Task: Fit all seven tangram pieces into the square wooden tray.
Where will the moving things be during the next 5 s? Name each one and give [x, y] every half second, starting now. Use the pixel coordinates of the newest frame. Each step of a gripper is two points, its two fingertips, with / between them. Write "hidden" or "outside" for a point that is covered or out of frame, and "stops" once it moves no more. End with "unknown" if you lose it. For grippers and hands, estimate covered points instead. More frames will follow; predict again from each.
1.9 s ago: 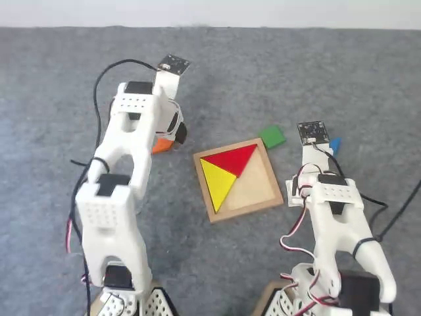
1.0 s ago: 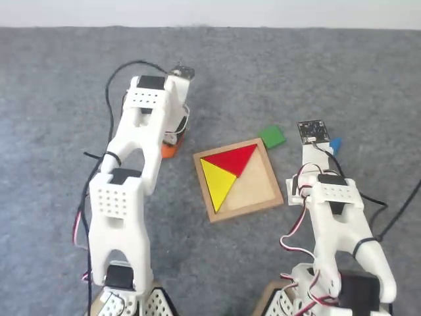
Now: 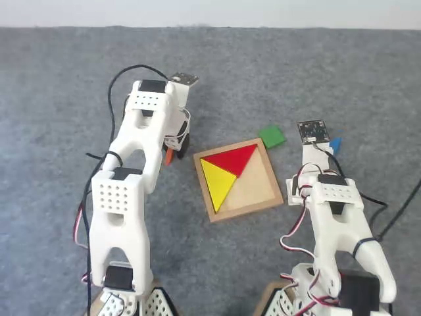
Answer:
orange parallelogram: [170, 148] [169, 148] [187, 149] [188, 149] [185, 148] [179, 147] [181, 149] [212, 156] [240, 161] [259, 165] [259, 166]
left gripper: [163, 153]/[180, 159] [163, 153]/[179, 159] [178, 153]/[199, 161] [175, 149]/[203, 155] [171, 148]/[198, 154] [166, 149]/[189, 154] [170, 150]/[188, 156] [203, 155]/[221, 161] [231, 161]/[248, 165] [250, 165]/[268, 168] [247, 161]/[267, 164]
right gripper: [300, 201]/[324, 199] [299, 201]/[322, 199] [299, 201]/[322, 199] [297, 202]/[320, 200] [296, 202]/[319, 200] [295, 202]/[319, 200] [295, 202]/[319, 200] [299, 202]/[323, 200] [305, 202]/[329, 201] [310, 202]/[334, 203] [309, 202]/[333, 203]

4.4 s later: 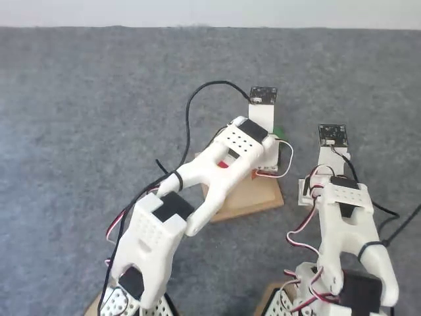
left gripper: [251, 166]/[268, 169] [248, 162]/[267, 165] [245, 158]/[266, 161] [242, 154]/[265, 157] [210, 150]/[235, 153] [178, 145]/[205, 149] [159, 143]/[187, 147] stops
right gripper: [310, 202]/[334, 203] [310, 202]/[333, 203] [309, 202]/[332, 202] [308, 201]/[332, 202] [308, 201]/[332, 202] [308, 201]/[332, 202] [313, 185]/[337, 184] [313, 167]/[336, 162] [304, 199]/[324, 190] [307, 218]/[325, 205] [310, 215]/[327, 203]

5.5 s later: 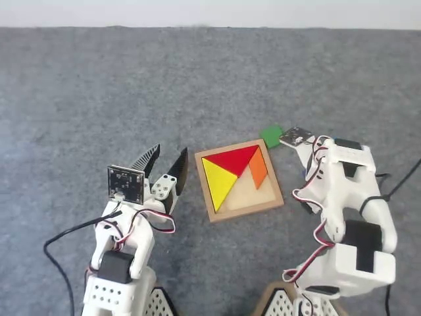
right gripper: [310, 213]/[326, 202] [318, 211]/[332, 200] [359, 185]/[375, 177] [344, 214]/[362, 207] [328, 223]/[348, 217] [320, 222]/[342, 217] [320, 222]/[341, 218] [322, 220]/[341, 218] [317, 213]/[333, 210] [290, 183]/[306, 179] [253, 173]/[268, 169]

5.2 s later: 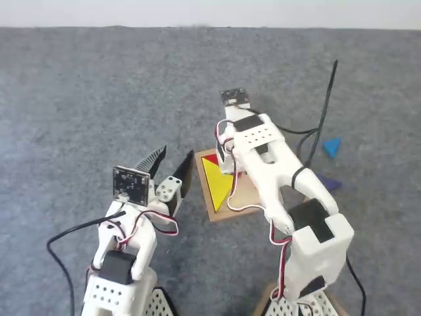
small brown triangle: hidden [309, 209] [309, 209] hidden hidden hidden hidden hidden hidden hidden [249, 178]
right gripper: [237, 176]/[252, 172] [247, 170]/[266, 165] [308, 203]/[329, 198] [302, 217]/[323, 208] [293, 217]/[314, 208] [296, 217]/[316, 209] [299, 214]/[317, 208] [293, 209]/[308, 204] [273, 201]/[288, 196] [244, 179]/[259, 174] [241, 178]/[256, 173]

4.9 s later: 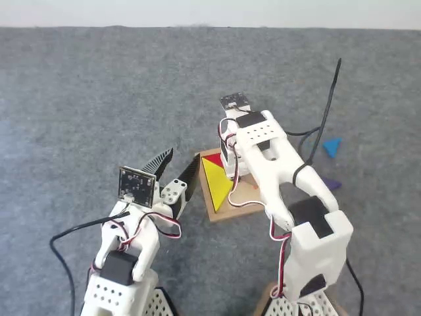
right gripper: [242, 178]/[257, 173] [235, 177]/[250, 172] [236, 178]/[254, 173] [240, 187]/[260, 181] [256, 181]/[276, 175] [274, 171]/[295, 166] [292, 161]/[315, 157] [277, 148]/[299, 141] [293, 149]/[312, 139] [315, 156]/[332, 143] [262, 143]/[282, 132]

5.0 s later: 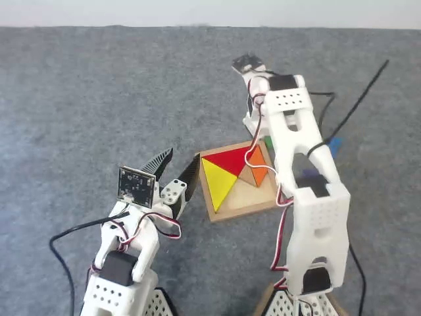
green square: [273, 136] [274, 137] [280, 137] [285, 136] [287, 132] hidden hidden hidden hidden hidden hidden
right gripper: [262, 143]/[282, 132] [264, 144]/[283, 132] [270, 142]/[288, 132] [275, 140]/[292, 131] [277, 134]/[295, 126] [260, 160]/[278, 150] [244, 186]/[260, 175] [237, 201]/[253, 189] [245, 194]/[263, 181] [251, 188]/[271, 174] [252, 194]/[271, 180]

